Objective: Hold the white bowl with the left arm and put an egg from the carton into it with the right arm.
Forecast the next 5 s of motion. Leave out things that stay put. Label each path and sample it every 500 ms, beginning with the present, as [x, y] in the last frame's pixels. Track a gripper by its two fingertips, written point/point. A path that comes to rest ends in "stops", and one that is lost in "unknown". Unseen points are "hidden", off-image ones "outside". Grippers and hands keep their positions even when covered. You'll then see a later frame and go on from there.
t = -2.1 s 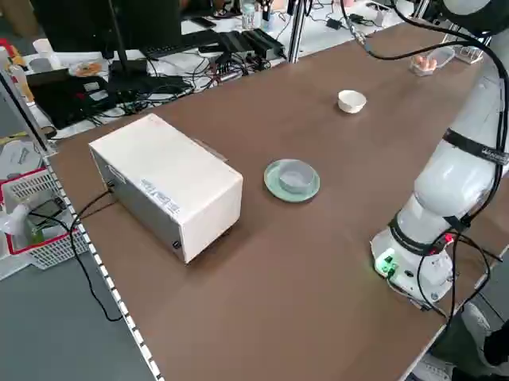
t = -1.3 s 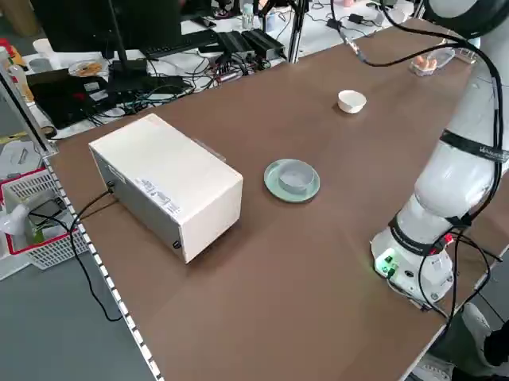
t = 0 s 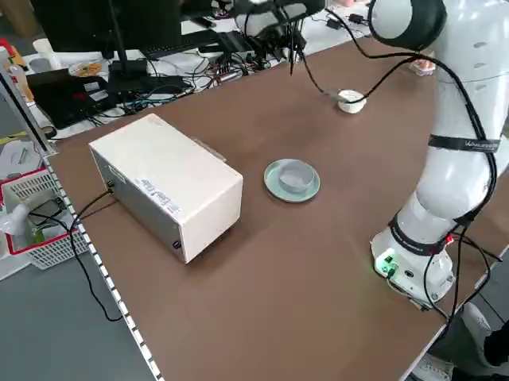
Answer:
left gripper: [270, 60]/[299, 57] [292, 77]/[314, 73] [313, 94]/[329, 90] [322, 101]/[335, 93] [330, 107]/[341, 95] [334, 107]/[344, 96] [337, 108]/[347, 97] [338, 108]/[347, 98] [338, 107]/[346, 99] stops
right gripper: outside outside outside outside [412, 42]/[431, 48] [411, 47]/[430, 53] [411, 51]/[429, 57] [411, 54]/[428, 60] [411, 56]/[427, 62] stops

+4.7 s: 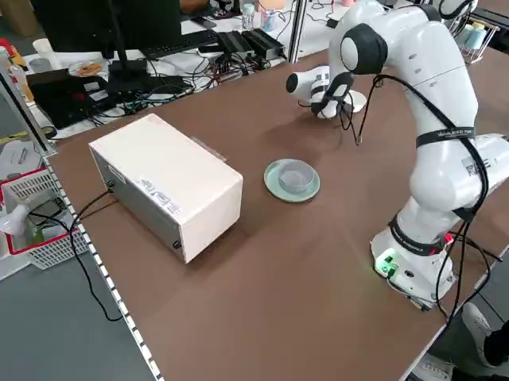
right gripper: [412, 58]/[426, 64] [413, 58]/[425, 64] [414, 58]/[424, 64] [414, 58]/[424, 64] [414, 58]/[424, 64] [414, 58]/[424, 64] [413, 53]/[422, 59] [410, 48]/[420, 53] [403, 48]/[413, 54] [393, 54]/[402, 60] [382, 59]/[392, 66]

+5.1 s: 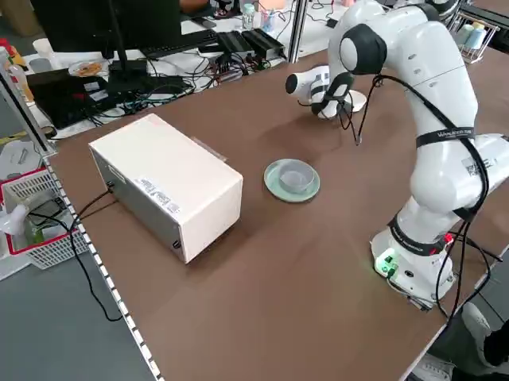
brown egg: hidden hidden [360, 86] [351, 98] stops
left gripper: [340, 105]/[344, 101] [340, 105]/[344, 101] [340, 105]/[344, 101] [340, 105]/[344, 101] [336, 106]/[343, 98] [332, 106]/[343, 96] [316, 94]/[331, 88] [302, 81]/[322, 79] [295, 67]/[319, 66] [289, 53]/[316, 54] [283, 42]/[314, 41]
right gripper: [380, 60]/[390, 67] [368, 71]/[378, 78] [356, 82]/[366, 89] [352, 82]/[367, 91] [365, 67]/[381, 77] [379, 53]/[394, 62] outside outside outside outside outside

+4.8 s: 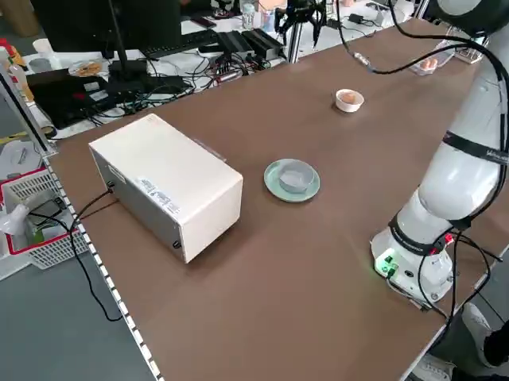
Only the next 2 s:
left gripper: [285, 45]/[315, 46] [280, 36]/[313, 34] [275, 27]/[312, 23] outside outside

